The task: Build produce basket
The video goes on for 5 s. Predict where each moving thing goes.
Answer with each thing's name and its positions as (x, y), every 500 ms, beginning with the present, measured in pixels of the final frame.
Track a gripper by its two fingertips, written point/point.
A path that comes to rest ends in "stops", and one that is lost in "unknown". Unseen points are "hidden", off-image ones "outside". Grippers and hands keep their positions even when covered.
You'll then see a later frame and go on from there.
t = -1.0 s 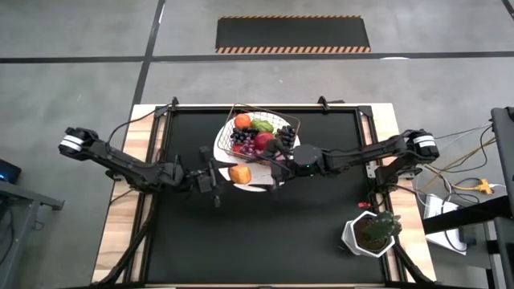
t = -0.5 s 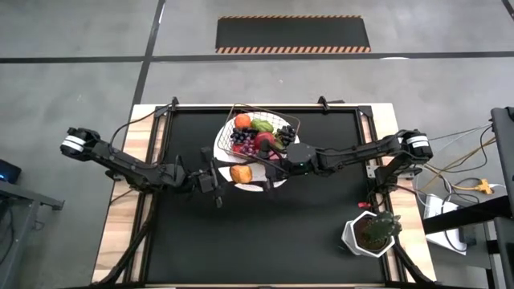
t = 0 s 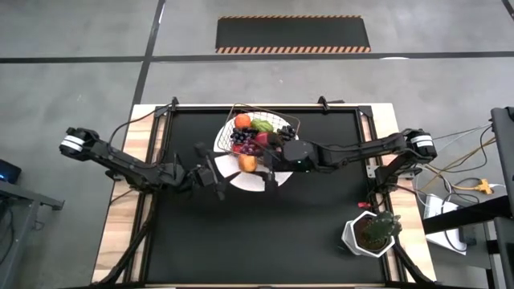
yellow-orange fruit: (247, 163) (275, 141) (279, 144) (279, 147) (278, 150) (279, 151) (280, 149) stops
left gripper: (230, 153)/(241, 172) (230, 148)/(239, 166) (230, 148)/(239, 166) (230, 148)/(239, 166) (230, 148)/(239, 166) (229, 154)/(236, 169) (226, 171)/(229, 177) (219, 179)/(219, 181) (207, 176)/(207, 178) (202, 175)/(202, 177) (202, 175)/(202, 177)
right gripper: (244, 155)/(246, 172) (271, 135)/(264, 151) (276, 138)/(270, 154) (275, 141)/(269, 156) (274, 144)/(267, 158) (272, 150)/(267, 163) (269, 161)/(268, 172) (284, 163)/(285, 170) (319, 157)/(319, 160) (332, 159)/(333, 161) (331, 153)/(332, 156)

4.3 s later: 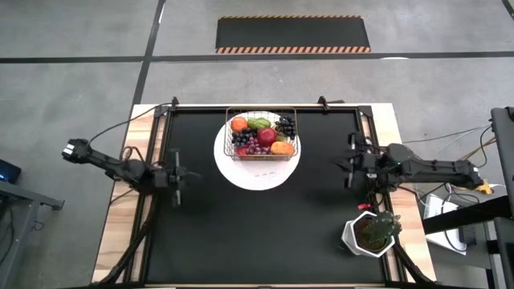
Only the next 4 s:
right gripper: (333, 161)/(333, 163) (332, 155)/(332, 158) (331, 150)/(331, 153) (330, 146)/(330, 149) stops

